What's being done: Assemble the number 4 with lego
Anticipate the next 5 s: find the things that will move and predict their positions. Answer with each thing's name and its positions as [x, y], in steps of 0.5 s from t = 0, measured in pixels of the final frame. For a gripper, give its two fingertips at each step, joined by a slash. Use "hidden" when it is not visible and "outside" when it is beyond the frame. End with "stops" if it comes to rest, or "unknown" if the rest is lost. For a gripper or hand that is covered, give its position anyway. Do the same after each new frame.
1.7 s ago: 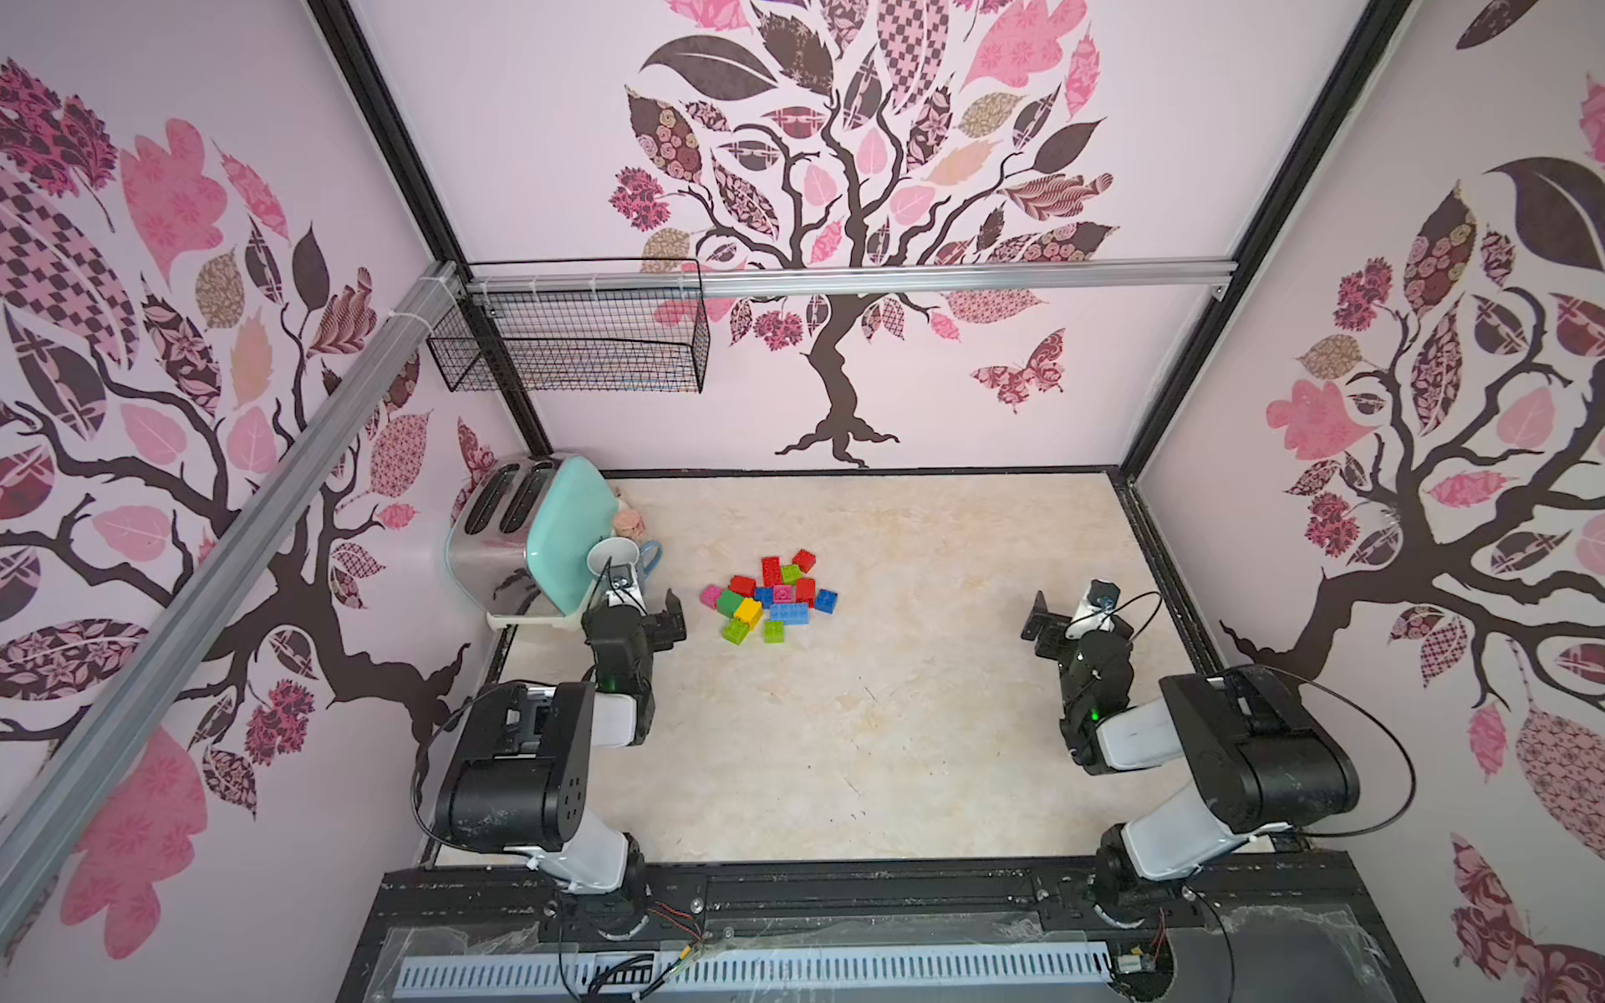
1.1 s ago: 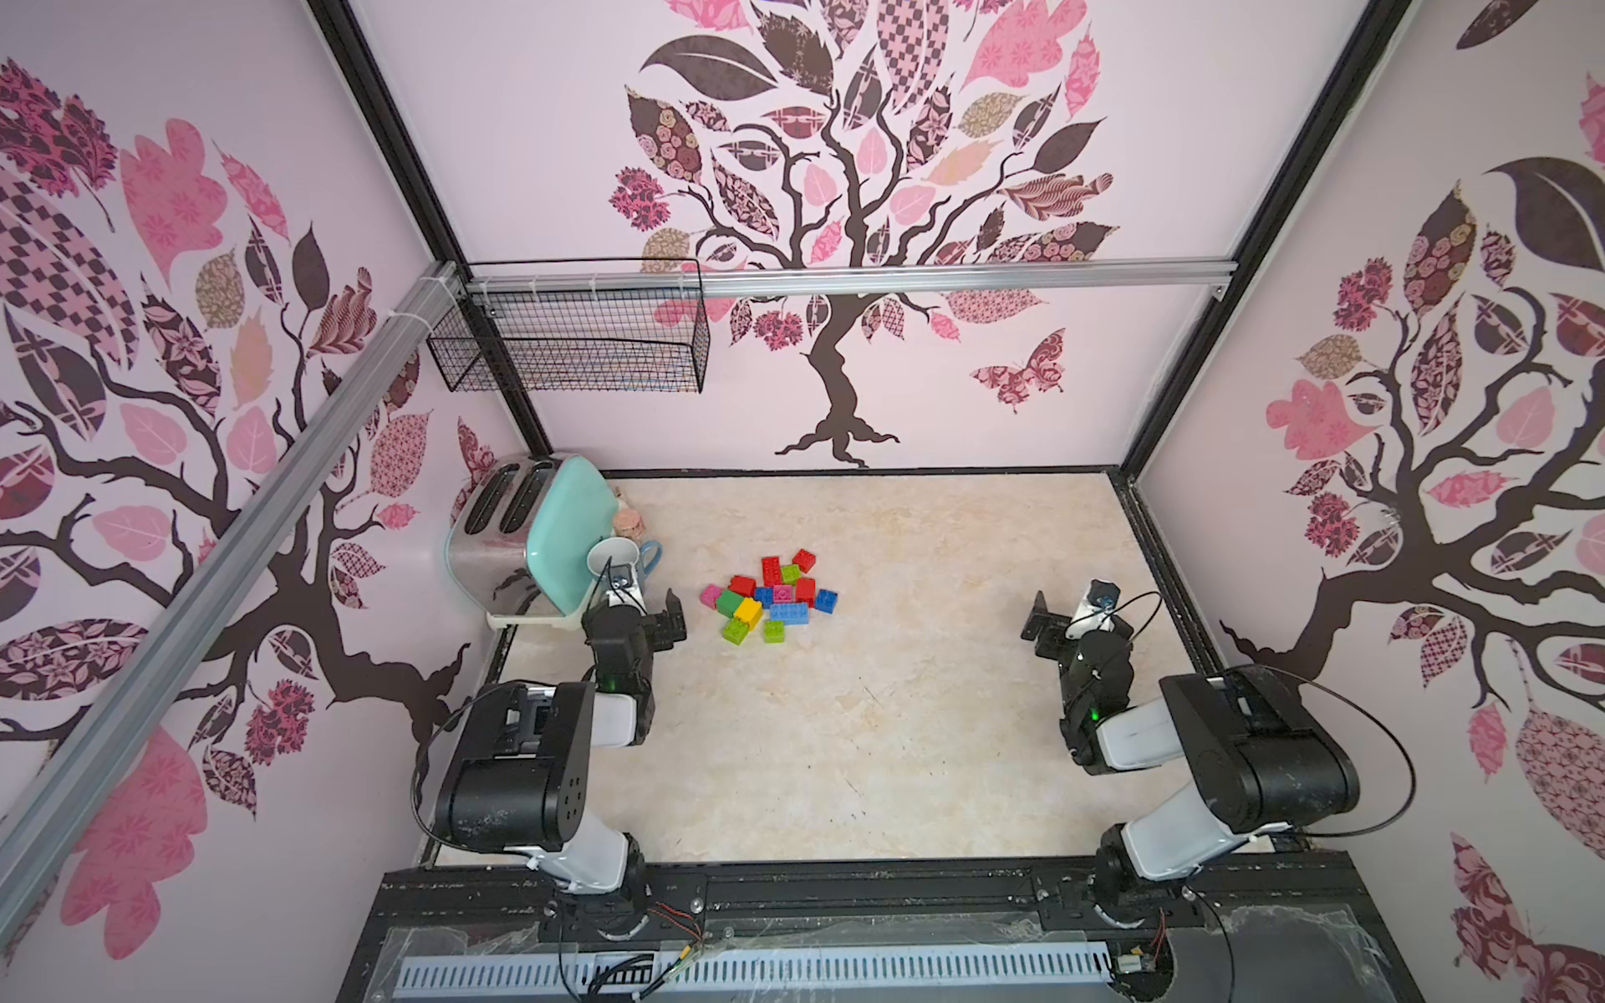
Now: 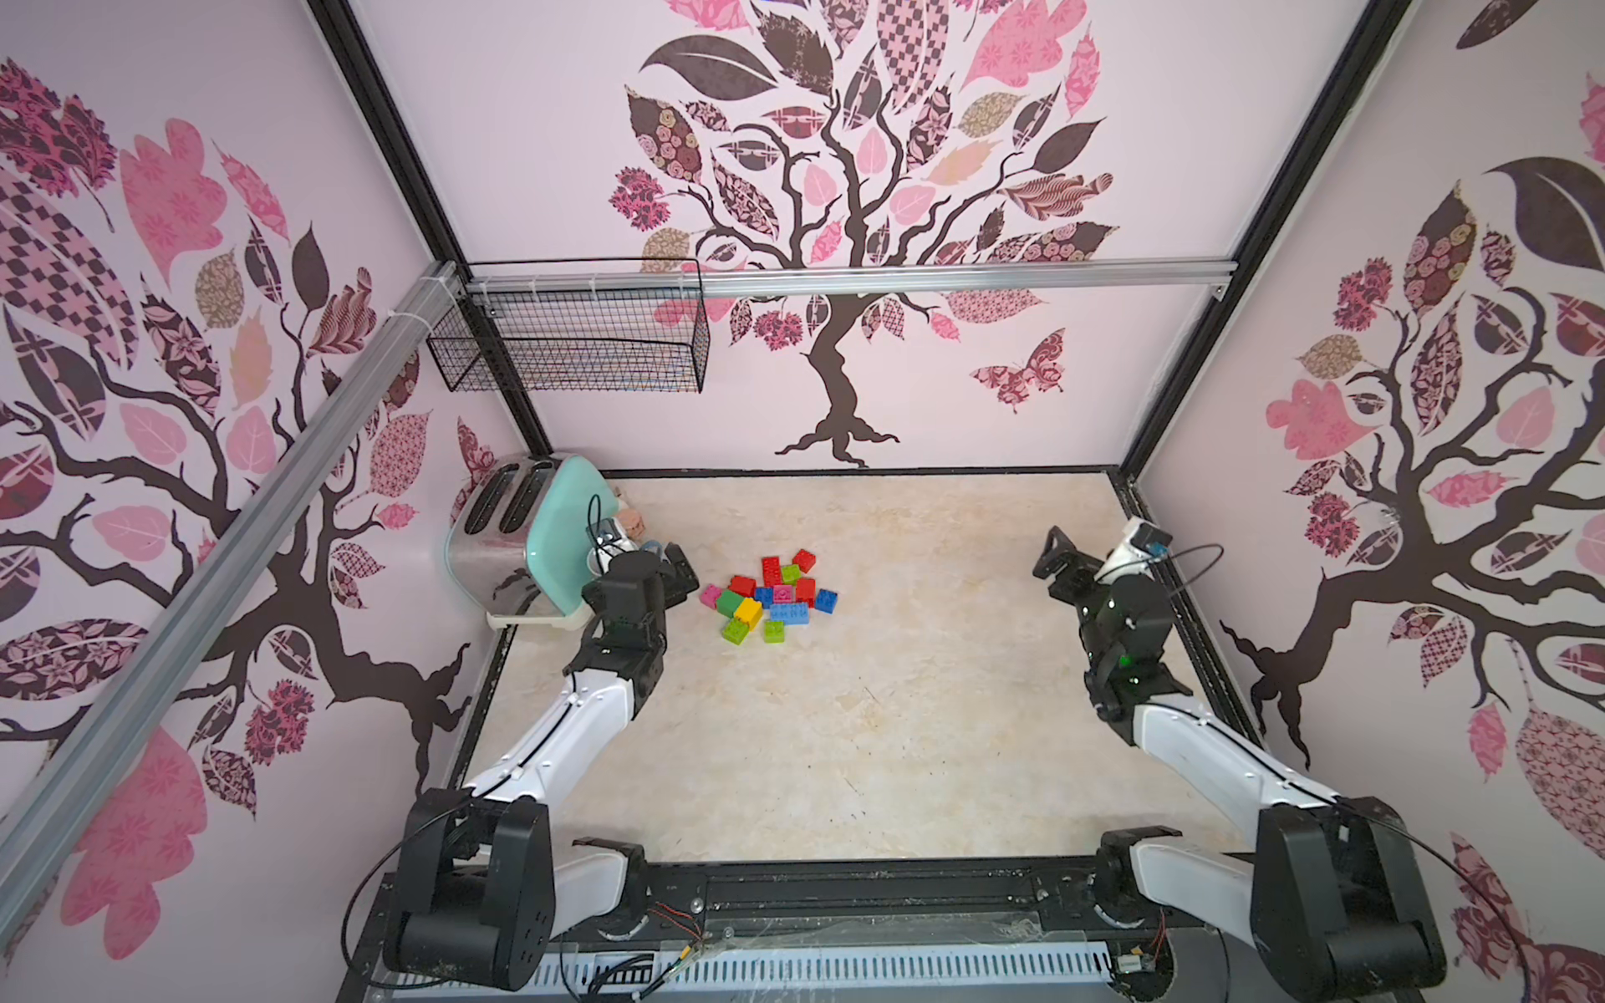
long light blue brick: [787, 612] [787, 612] [787, 612] [790, 615] [824, 637] [843, 650] [857, 660] [870, 670] stops
small blue brick: [762, 594] [762, 594] [762, 594] [774, 597] [814, 619] hidden hidden hidden hidden hidden hidden
small lime brick: [772, 629] [772, 629] [772, 629] [775, 633] [799, 658] [814, 672] [824, 681] [835, 690] stops
yellow brick: [747, 609] [747, 609] [747, 609] [750, 612] [785, 638] [802, 651] [813, 659] [825, 667] stops
dark green brick: [727, 602] [727, 602] [727, 602] [733, 602] [769, 626] [787, 638] [798, 645] stops
pink brick: [710, 594] [710, 594] [710, 594] [716, 597] [754, 615] hidden hidden hidden [790, 639] stops
pink brick: [782, 592] [782, 592] [782, 592] [794, 595] [822, 603] stops
small red brick: [742, 584] [742, 584] [742, 584] [751, 587] [791, 611] [809, 624] [821, 633] [833, 642] stops
small red brick: [805, 589] [805, 589] [805, 589] [811, 589] [835, 589] [840, 589] [840, 589] [840, 589] hidden hidden hidden
robot's left gripper: [612, 572]/[671, 546] [668, 615]/[720, 594] [684, 583]/[720, 570] [705, 585]/[739, 572] [740, 600]/[776, 589] [774, 625]/[819, 622] [783, 648]/[833, 646] [744, 665]/[795, 659] [708, 659]/[769, 647] [678, 649]/[739, 630] [662, 654]/[723, 630]
robot's right gripper: [1052, 530]/[1107, 552] [917, 597]/[959, 613] [928, 599]/[974, 614] [941, 601]/[990, 614] [929, 611]/[974, 620] [893, 648]/[936, 645] [861, 640]/[896, 627] [849, 648]/[879, 627] [848, 651]/[869, 627] stops

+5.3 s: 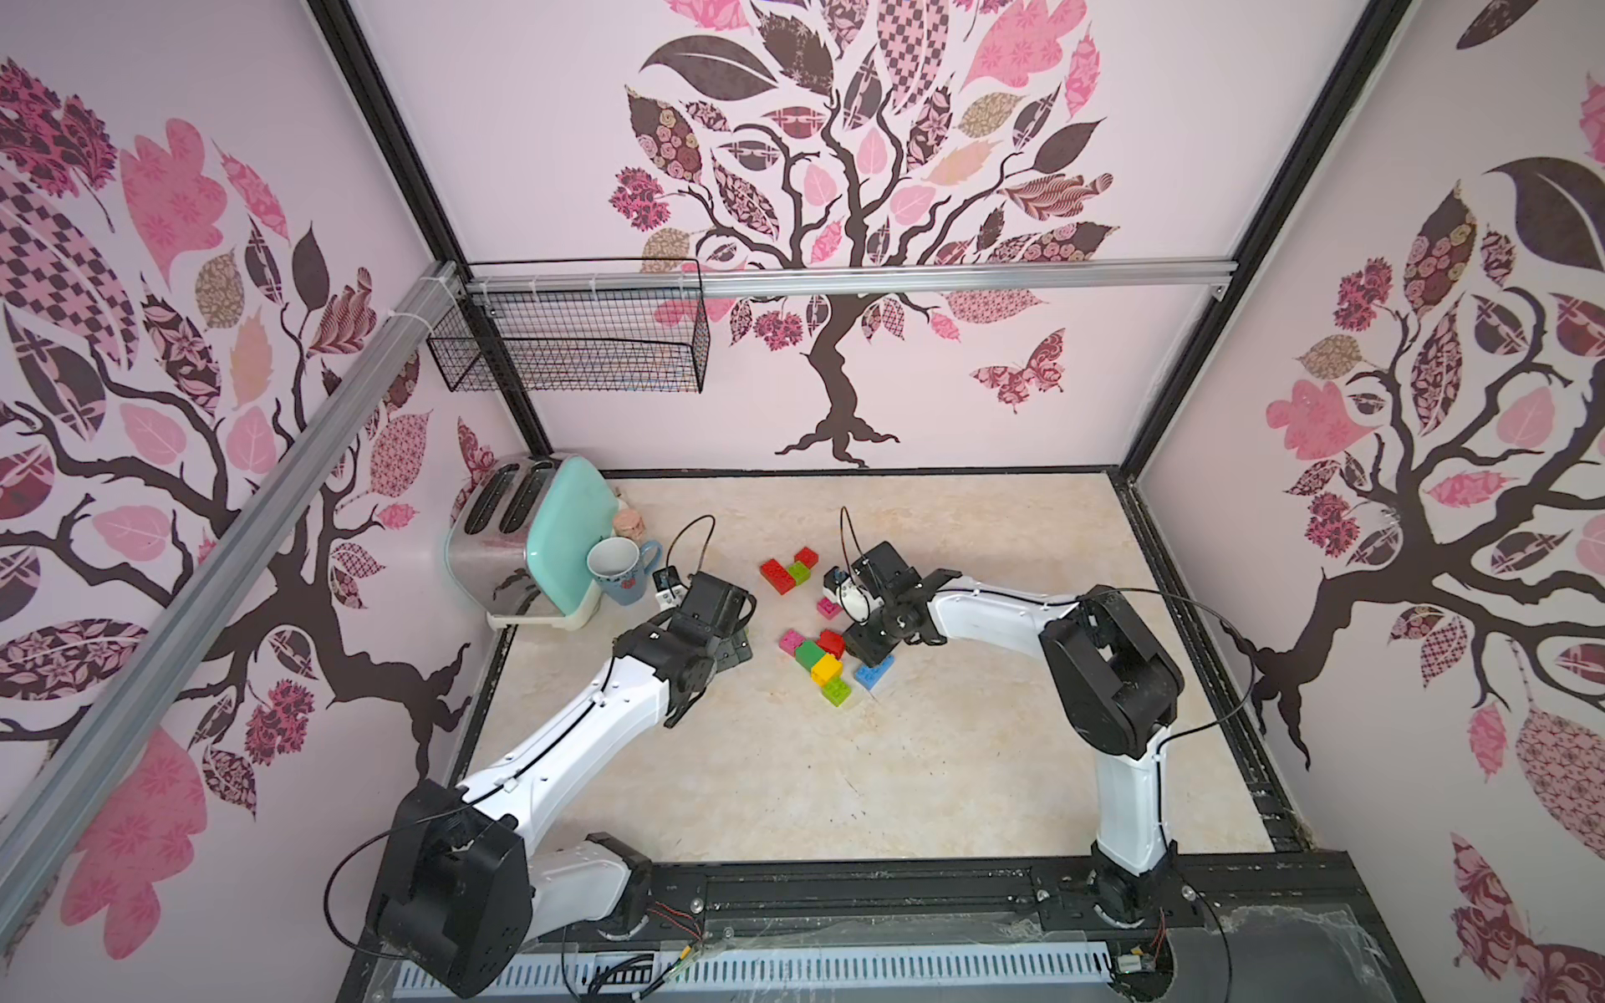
small lime brick: [835, 690] [835, 690] [835, 690] [835, 690] hidden hidden hidden hidden hidden hidden [868, 720]
robot's left gripper: [666, 657]/[727, 635] [670, 656]/[732, 634] [679, 654]/[739, 632] [685, 649]/[746, 628] [664, 667]/[721, 638] [666, 672]/[722, 643] [666, 673]/[722, 644] [671, 676]/[728, 649] [704, 690]/[763, 672] [710, 685]/[768, 668] [702, 675]/[761, 658]
robot's right gripper: [847, 652]/[866, 632] [853, 648]/[866, 635] [849, 673]/[865, 662] [836, 702]/[853, 689] [826, 691]/[841, 677] [820, 689]/[835, 675] [820, 687]/[836, 674] [824, 693]/[840, 681] [857, 709]/[876, 701] [847, 722]/[896, 705] [843, 614]/[881, 599]

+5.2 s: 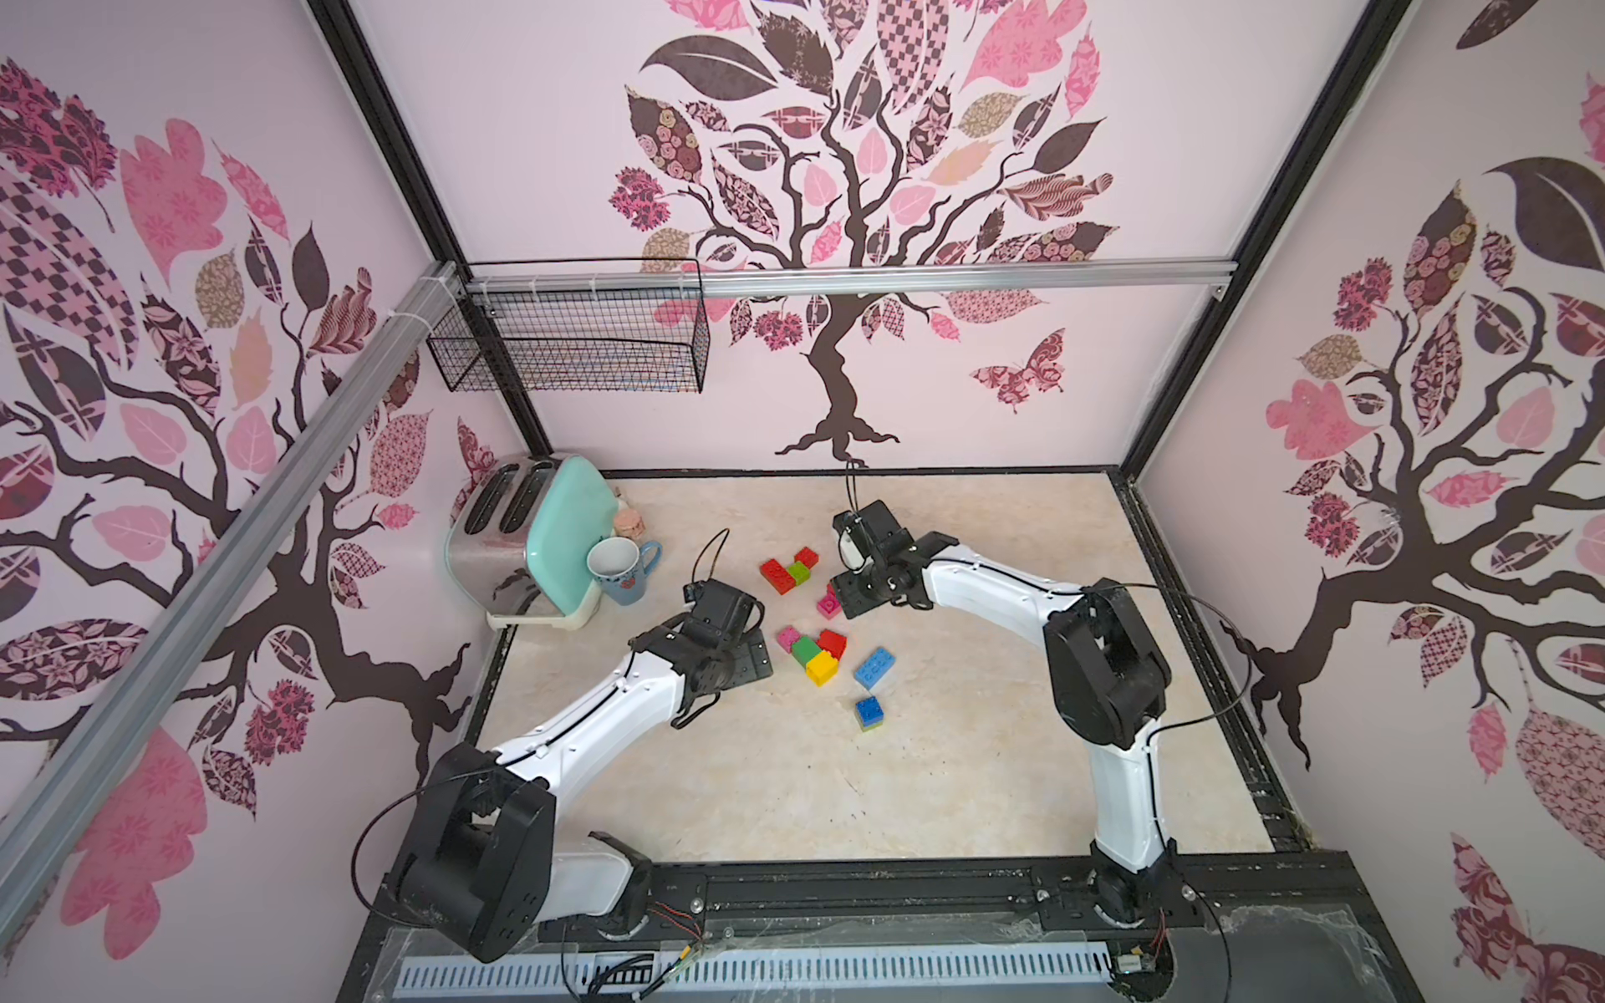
small blue brick: hidden hidden [863, 594] [863, 594] hidden hidden [902, 664] [888, 735] [883, 722] [878, 710] [878, 710]
robot's left gripper: [697, 674]/[757, 657] [686, 674]/[746, 657] [683, 675]/[744, 657] [682, 675]/[742, 657] [682, 675]/[742, 657] [685, 678]/[745, 660] [730, 700]/[791, 691] [766, 744]/[827, 741] [778, 742]/[838, 737] [785, 734]/[842, 723] [789, 730]/[846, 719]
robot's right gripper: [839, 597]/[872, 581] [854, 608]/[880, 593] [850, 584]/[869, 575] [849, 587]/[872, 577] [853, 594]/[874, 585] [861, 598]/[876, 591] [900, 661]/[917, 656] [878, 733]/[895, 725] [864, 713]/[881, 706] stops

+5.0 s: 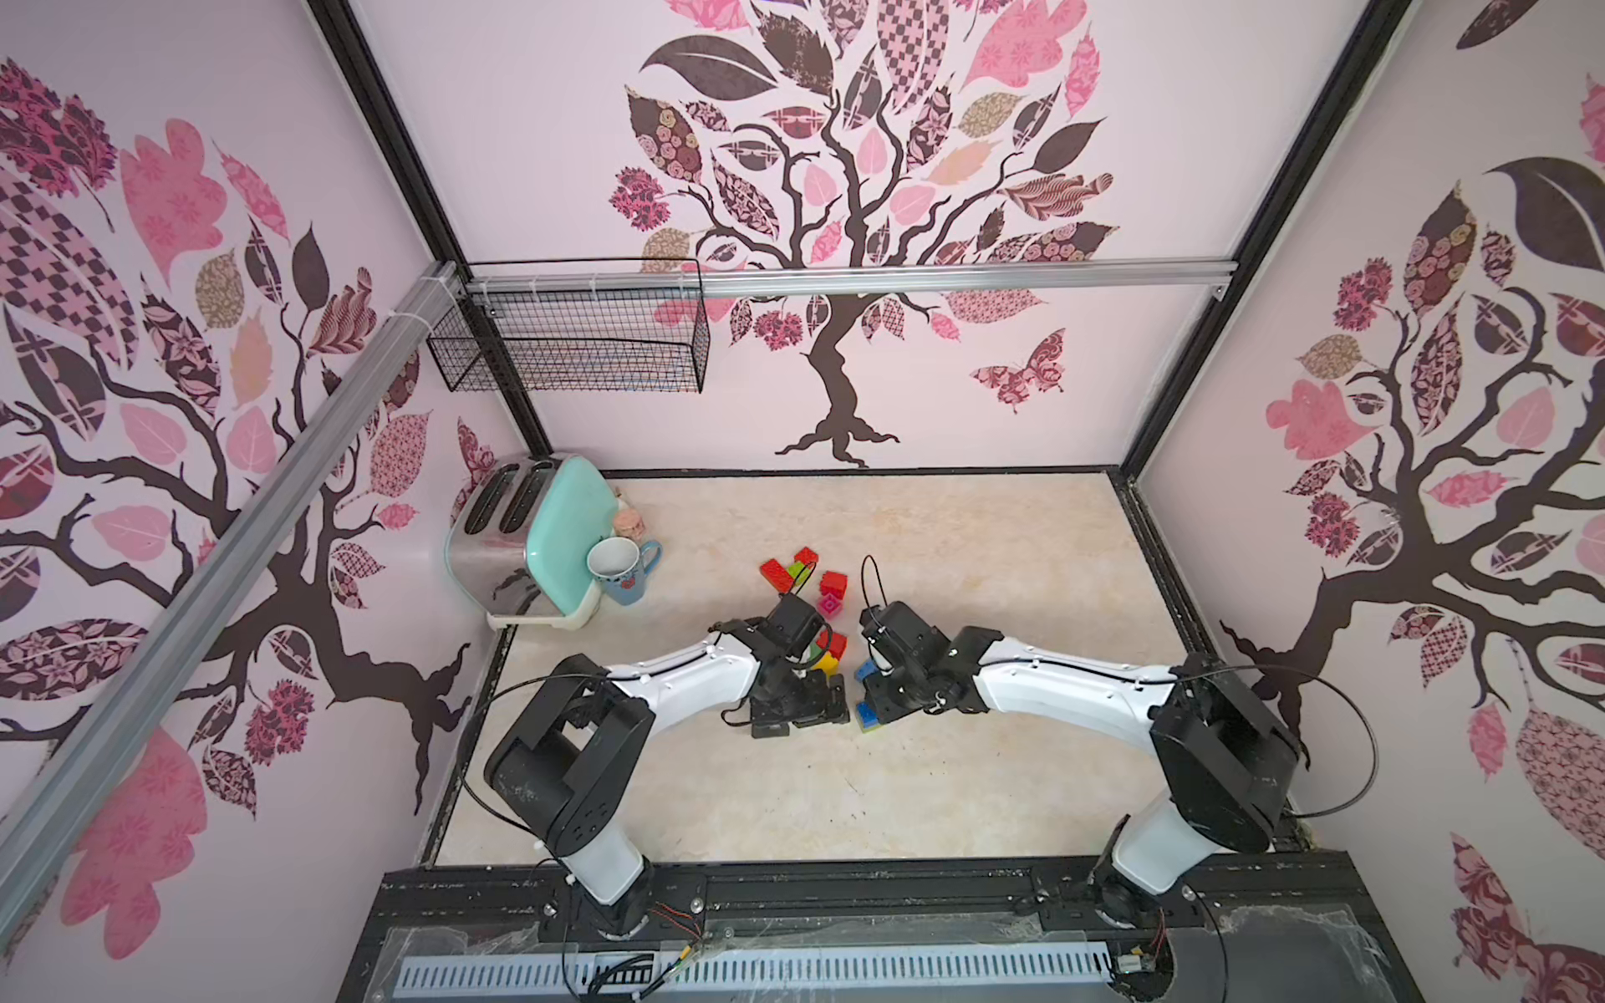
robot's left gripper: [789, 730]/[846, 719] [790, 729]/[847, 718] [790, 729]/[847, 718] [790, 728]/[846, 718] [772, 716]/[829, 713] [811, 688]/[846, 691] [827, 670]/[865, 680] [815, 662]/[853, 674] [838, 674]/[865, 682] [849, 672]/[882, 685] [862, 663]/[880, 672]
robot's right gripper: [869, 702]/[887, 695] [868, 704]/[886, 697] [869, 704]/[887, 696] [869, 703]/[888, 694] [858, 694]/[917, 671] [897, 676]/[960, 664] [903, 673]/[967, 663] [910, 673]/[974, 666] stops

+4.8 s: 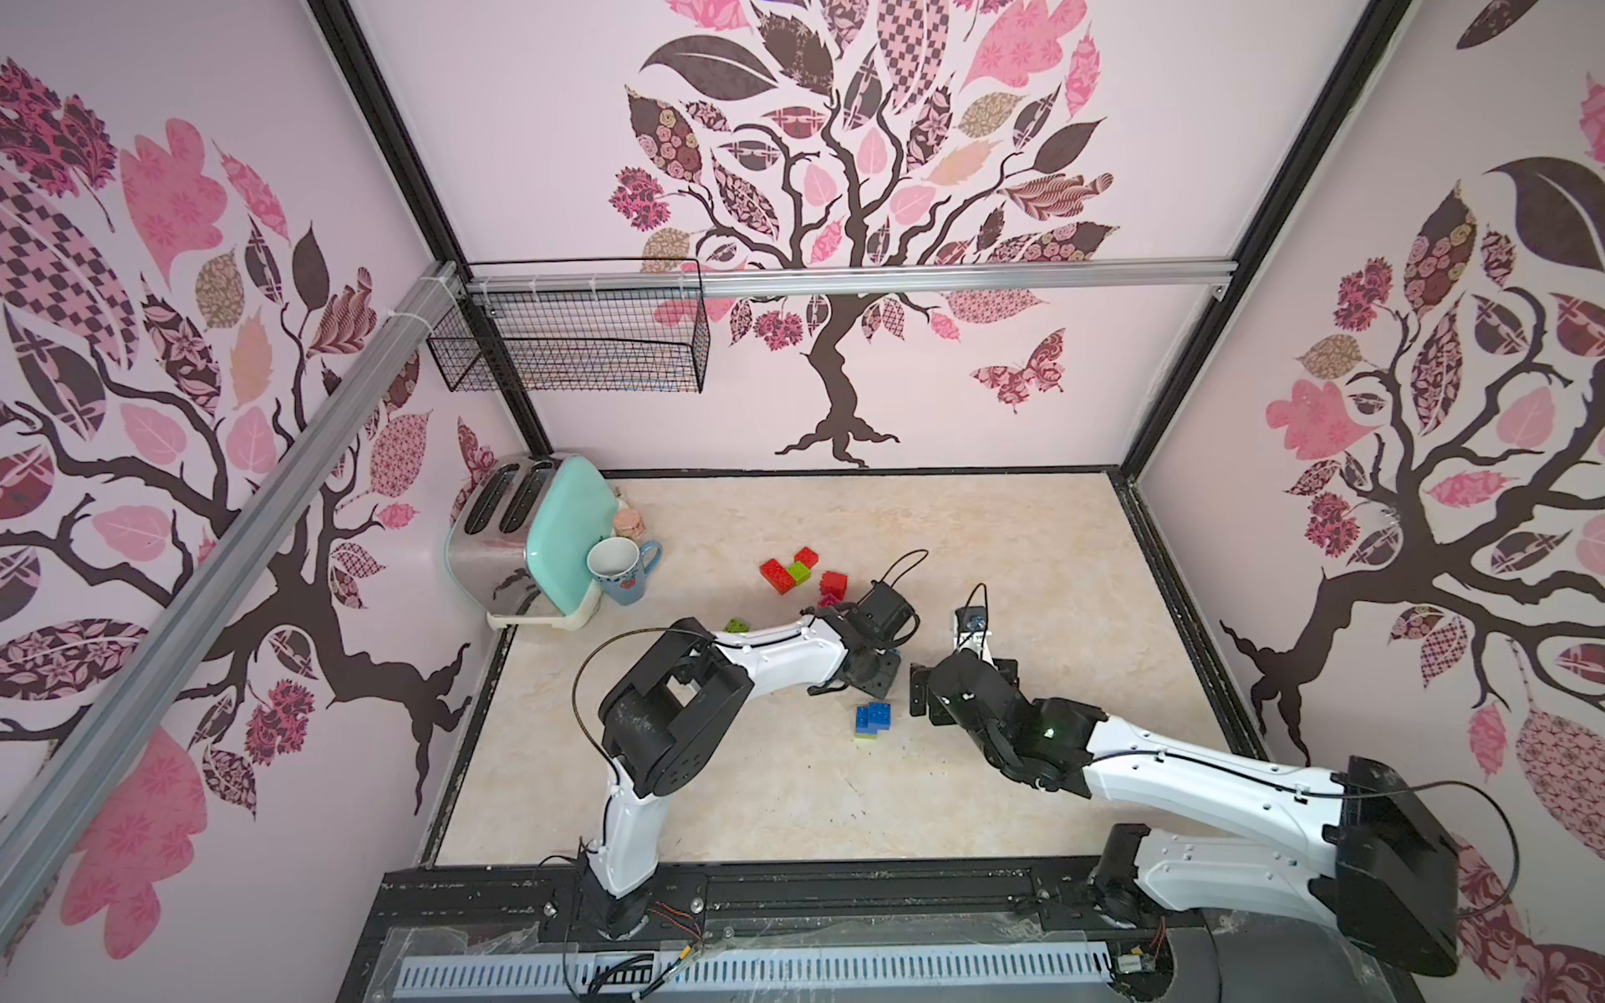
long light blue brick: hidden hidden [840, 624] [811, 621] [798, 634] [825, 687] [830, 707] [847, 720] [856, 720] stops
robot's left gripper: [857, 664]/[883, 677] [859, 666]/[872, 673] [823, 640]/[840, 646] [796, 637]/[813, 642] [787, 653]/[804, 656] [809, 700]/[823, 710] [814, 717]/[826, 728] [832, 726]/[842, 741] stops
robot's right gripper: [914, 666]/[978, 661] [911, 672]/[974, 665] [885, 711]/[927, 686] [869, 759]/[879, 746] [869, 745]/[870, 744] [878, 731]/[879, 730] [885, 729]/[886, 729] [898, 700]/[899, 700] [879, 692]/[880, 692] [868, 694]/[869, 694] [864, 709]/[865, 709]

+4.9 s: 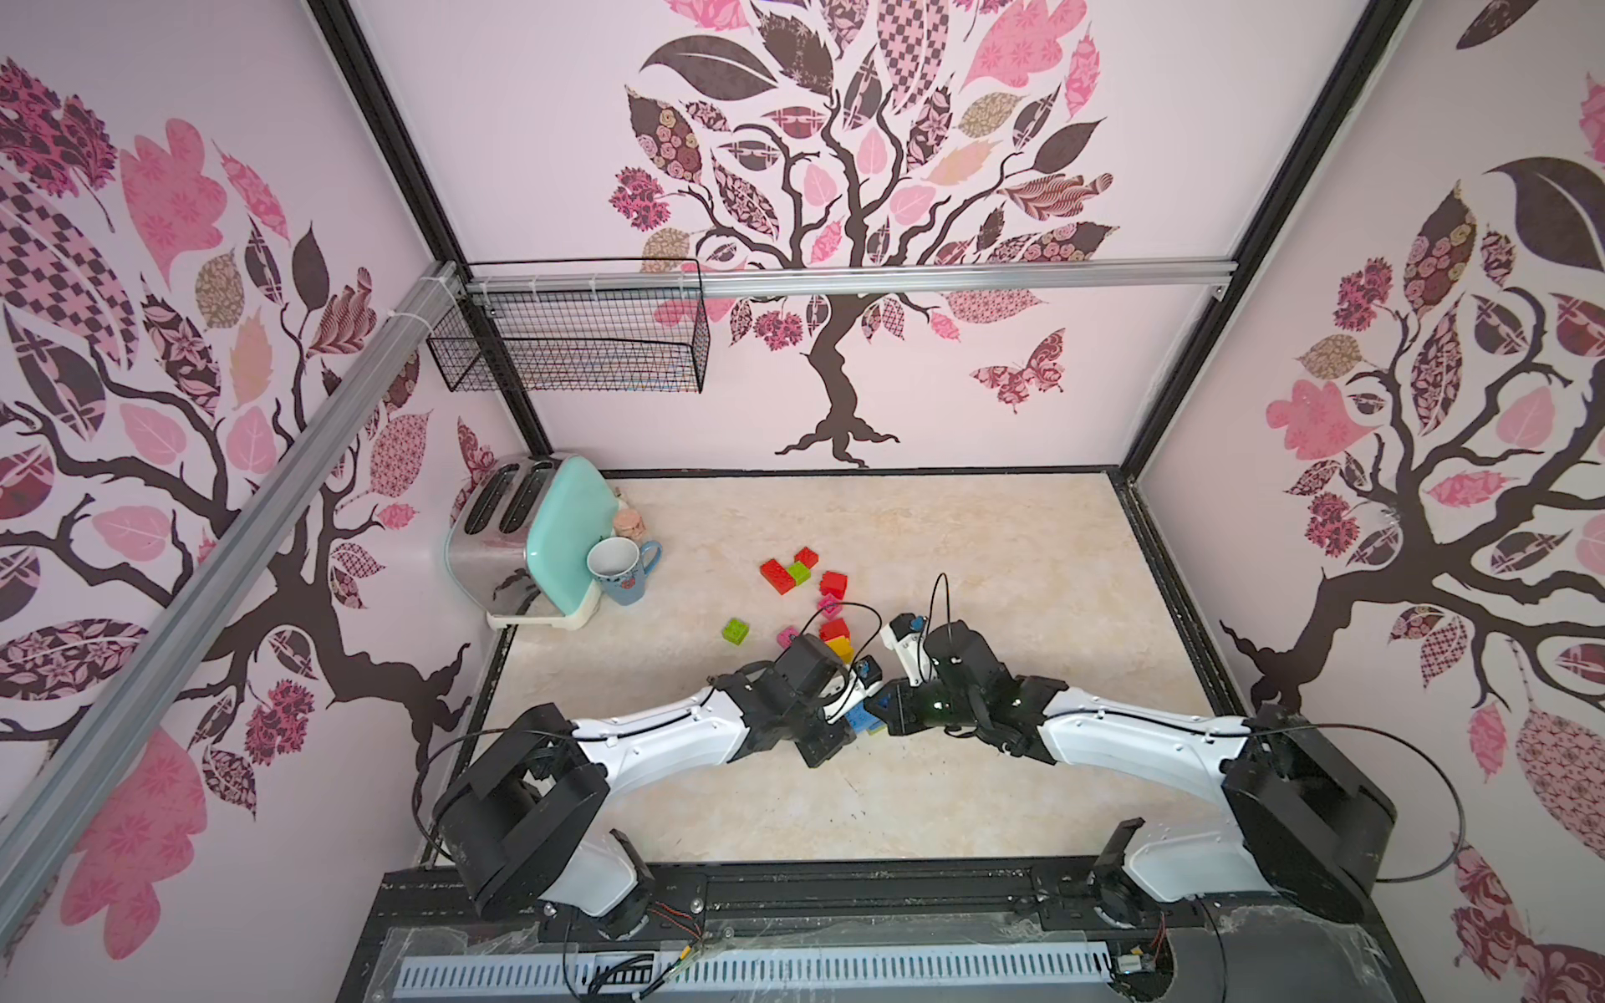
robot's left gripper: [840, 721]/[849, 736] [841, 722]/[850, 736] [835, 714]/[846, 728] [824, 708]/[840, 728] [808, 682]/[848, 730] [785, 639]/[839, 681] [734, 615]/[801, 631] [689, 638]/[756, 634] [665, 667]/[728, 646] [660, 671]/[724, 650] [703, 667]/[756, 646]
robot's right gripper: [864, 705]/[865, 705] [867, 711]/[868, 711] [865, 704]/[865, 704] [859, 703]/[860, 703] [856, 703]/[857, 703] [853, 703]/[859, 702] [833, 661]/[859, 653] [807, 639]/[841, 624] [781, 654]/[811, 632] [788, 667]/[811, 648] [796, 662]/[810, 650]

